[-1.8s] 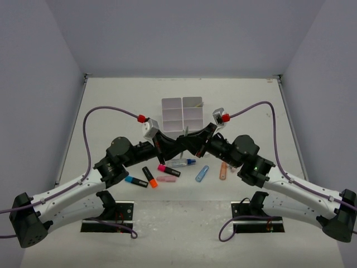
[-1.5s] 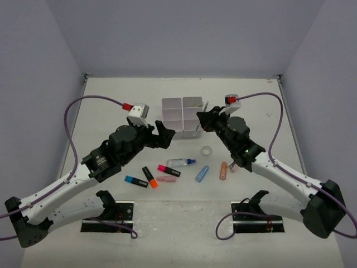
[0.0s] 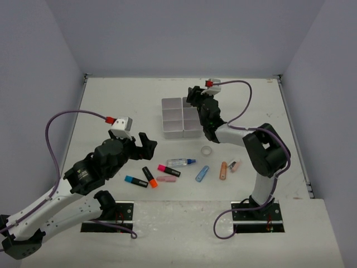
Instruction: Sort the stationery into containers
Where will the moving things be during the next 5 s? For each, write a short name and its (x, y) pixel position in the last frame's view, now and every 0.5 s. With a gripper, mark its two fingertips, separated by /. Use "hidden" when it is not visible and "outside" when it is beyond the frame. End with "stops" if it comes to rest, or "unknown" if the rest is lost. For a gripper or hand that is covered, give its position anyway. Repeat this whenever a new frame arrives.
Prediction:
translucent blue tube: (202, 173) (202, 173) (202, 173) (202, 173) (202, 173) (203, 169) (201, 147) (194, 112) (190, 112) (192, 116) (192, 116)
robot's left gripper: (136, 139)/(156, 142) (124, 142)/(146, 141) (129, 142)/(151, 142) (135, 144)/(157, 148) (136, 147)/(156, 153) (137, 147)/(157, 153) (132, 145)/(153, 149) stops
robot's right gripper: (190, 88)/(199, 89) (202, 98)/(219, 98) (217, 143)/(232, 147) (203, 164)/(217, 168) (198, 172)/(208, 176) (200, 174)/(205, 176) (196, 131)/(200, 134) (191, 106)/(192, 110) (188, 111)/(189, 115) (191, 114)/(191, 119) (190, 111)/(192, 119)

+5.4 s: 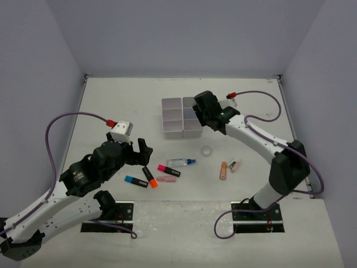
translucent orange tube: (223, 170) (223, 170) (223, 170) (221, 168) (206, 148) (189, 122) (191, 116) (192, 112) (192, 116) stops
robot's left gripper: (132, 144)/(152, 149) (127, 145)/(147, 148) (128, 145)/(148, 148) (129, 145)/(149, 149) (128, 144)/(148, 148) (125, 144)/(145, 147) (123, 143)/(143, 147) (123, 143)/(143, 147) (123, 143)/(143, 147) (119, 144)/(140, 145) (122, 149)/(143, 146)
robot's right gripper: (197, 107)/(201, 115) (219, 157)/(228, 161) (221, 171)/(229, 174) (218, 174)/(222, 175) (198, 144)/(201, 146) (181, 111)/(182, 114) (185, 110)/(186, 113) (187, 110)/(188, 114) (188, 110)/(191, 117) (192, 107)/(198, 111) (204, 152)/(210, 150)

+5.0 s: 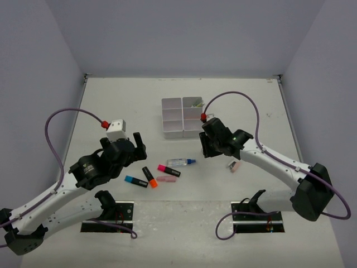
clear tape roll: (206, 151) (206, 151) (205, 151) (202, 144) (193, 125) (190, 122) (192, 125) (195, 127) stops
small pink stapler: (234, 165) (234, 165) (234, 165) (234, 165) (234, 165) (234, 165) (234, 165) (234, 165) (234, 165) (234, 164) (220, 161)
robot's left gripper: (122, 149)/(144, 146) (124, 147)/(145, 146) (122, 146)/(144, 146) (123, 146)/(144, 146) (122, 145)/(143, 146) (122, 146)/(143, 147) (123, 145)/(143, 146) (123, 145)/(143, 147) (126, 146)/(147, 147) (130, 148)/(150, 151) (134, 148)/(155, 151)
robot's right gripper: (204, 152)/(211, 150) (213, 147)/(219, 147) (207, 150)/(209, 151) (204, 142)/(205, 143) (193, 126)/(194, 126) (191, 124)/(194, 127) (193, 122)/(197, 127) (199, 122)/(205, 129) (224, 150)/(240, 161) (228, 164)/(237, 169) (220, 163)/(227, 165)

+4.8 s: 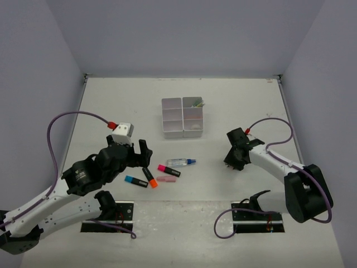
small pink stapler: (233, 163) (192, 158) (188, 159) hidden hidden hidden hidden (176, 104) (176, 104) hidden hidden
robot's left gripper: (131, 148)/(151, 151) (163, 140)/(181, 142) (184, 145)/(196, 148) (190, 149)/(194, 150) (181, 124)/(186, 126) (173, 85)/(177, 89) (174, 97)/(176, 101) (176, 102)/(177, 107) (175, 99)/(177, 107) (165, 75)/(177, 92) (107, 100)/(131, 101)
robot's right gripper: (228, 164)/(233, 167) (190, 163)/(195, 159) (185, 161)/(190, 155) (188, 158)/(193, 152) (199, 155)/(217, 143) (213, 150)/(232, 144) (211, 153)/(230, 147) (211, 154)/(230, 148) (209, 156)/(228, 149) (192, 160)/(202, 154) (164, 174)/(167, 168)

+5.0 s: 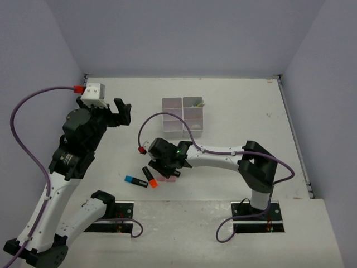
translucent pink tube: (166, 179) (166, 179) (177, 157) (187, 134) (193, 120) (193, 119) (194, 119) (195, 120) (196, 122) (197, 122) (194, 120)
robot's left gripper: (107, 103)/(131, 105) (106, 125)/(129, 126) (104, 128)/(127, 128) (99, 131)/(122, 130) (105, 133)/(126, 133) stops
robot's right gripper: (163, 175)/(167, 169) (163, 182)/(166, 176) (164, 183)/(165, 179) (181, 132)/(184, 129) (193, 115)/(197, 113) (191, 116)/(194, 114) (191, 115)/(194, 113) (192, 116)/(195, 114) (193, 118)/(196, 116) (195, 118)/(198, 116) (192, 116)/(193, 113)

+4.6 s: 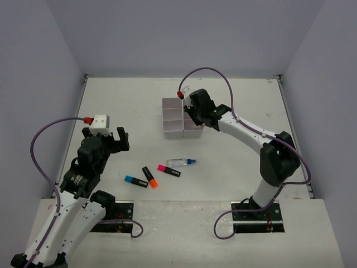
clear bottle with blue cap: (181, 162) (181, 162) (181, 162) (181, 162) (181, 162) (181, 162) (181, 162) (181, 162) (181, 162) (183, 155) (190, 141)
robot's left gripper: (105, 134)/(127, 133) (107, 133)/(128, 133) (109, 133)/(130, 134) (111, 133)/(132, 134) (112, 133)/(133, 135) (111, 135)/(131, 134) (164, 132)/(179, 144) (174, 147)/(182, 161) (175, 156)/(180, 166) (178, 161)/(180, 165) (189, 138)/(192, 142)
robot's right gripper: (195, 118)/(198, 116) (191, 115)/(192, 112) (188, 116)/(189, 112) (188, 116)/(189, 111) (189, 117)/(190, 111) (203, 113)/(210, 109) (209, 136)/(228, 135) (213, 138)/(229, 137) (213, 140)/(228, 138) (217, 139)/(232, 138) (213, 137)/(220, 137)

